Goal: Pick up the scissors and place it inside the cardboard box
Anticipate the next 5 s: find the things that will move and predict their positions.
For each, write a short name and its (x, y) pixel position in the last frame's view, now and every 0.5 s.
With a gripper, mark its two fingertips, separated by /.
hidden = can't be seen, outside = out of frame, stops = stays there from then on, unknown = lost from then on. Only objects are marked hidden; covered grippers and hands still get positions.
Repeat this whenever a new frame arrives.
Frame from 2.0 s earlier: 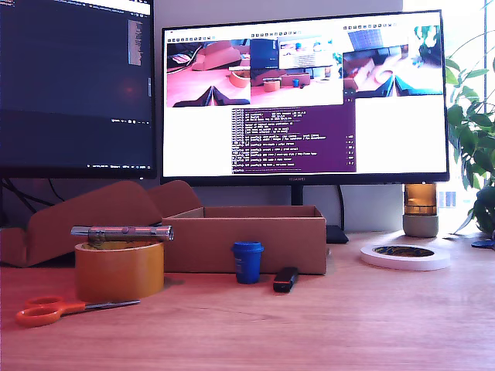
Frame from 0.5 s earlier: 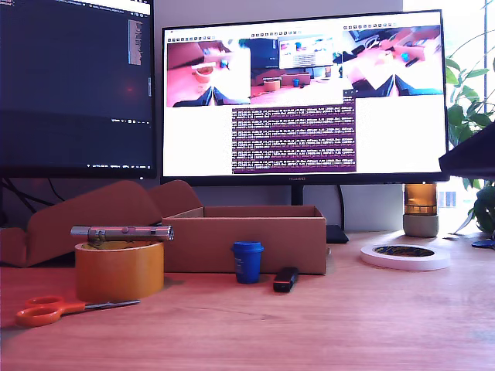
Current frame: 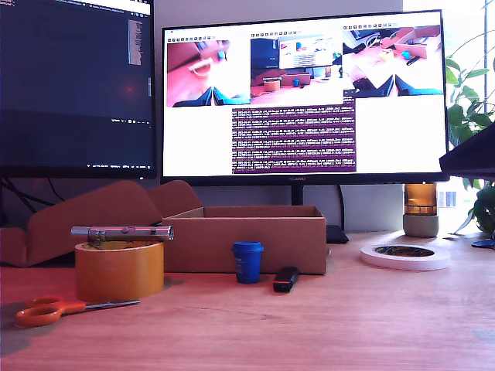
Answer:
orange-handled scissors: (67, 310) (67, 310) (67, 310) (67, 310) (67, 310) (66, 310) (61, 313) (63, 318) (77, 322) (116, 320) (118, 320)
left gripper: outside (0, 244)/(12, 233) (23, 259)/(38, 243) (32, 291)/(46, 275) (30, 296)/(44, 278) (35, 311)/(49, 294) (32, 321)/(47, 307) (36, 325)/(47, 314) (48, 328)/(59, 317) (86, 303)/(96, 295) (88, 299)/(100, 288)
right gripper: (442, 166)/(440, 160) (438, 165)/(436, 158) (425, 162)/(423, 155) (429, 173)/(428, 166) (429, 174)/(428, 167) (430, 175)/(428, 168) (431, 177)/(429, 170) stops

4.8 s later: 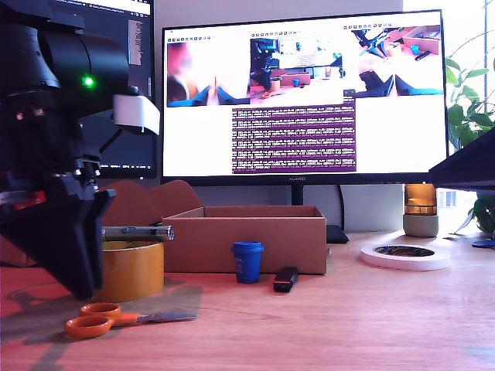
orange-handled scissors: (118, 320) (118, 320) (122, 320) (131, 321) (153, 294) (185, 243) (218, 192) (244, 156) (247, 180) (249, 204) (251, 219)
left gripper: (84, 299)/(97, 289) (94, 298)/(105, 286) (96, 314)/(106, 303) (103, 329)/(112, 318) (125, 299)/(131, 291) (162, 250)/(168, 244) (200, 201)/(206, 196) (230, 167)/(236, 163) (234, 190)/(240, 187) (237, 213)/(244, 211) (237, 228)/(246, 225)
right gripper: (432, 179)/(430, 172) (432, 179)/(430, 172) (432, 179)/(430, 172) (432, 179)/(430, 172) (434, 181)/(432, 174) (434, 181)/(432, 174) (434, 181)/(432, 174) (434, 182)/(433, 175) (437, 188)/(435, 181) (439, 194)/(437, 187) (441, 198)/(438, 191)

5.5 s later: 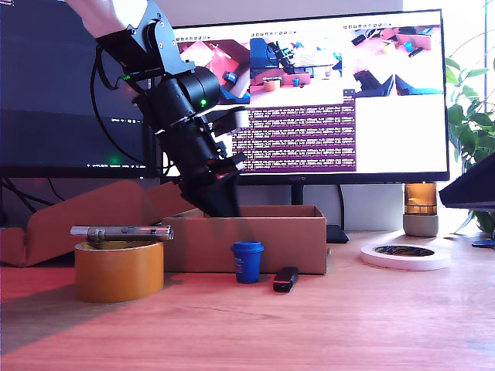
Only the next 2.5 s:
left gripper: (231, 231)/(244, 226) (231, 151)/(239, 148) (221, 97)/(226, 94) (196, 82)/(200, 79) (113, 86)/(117, 83) outside
right gripper: (442, 199)/(440, 192) (449, 157)/(447, 150) (453, 131)/(452, 125) outside outside outside

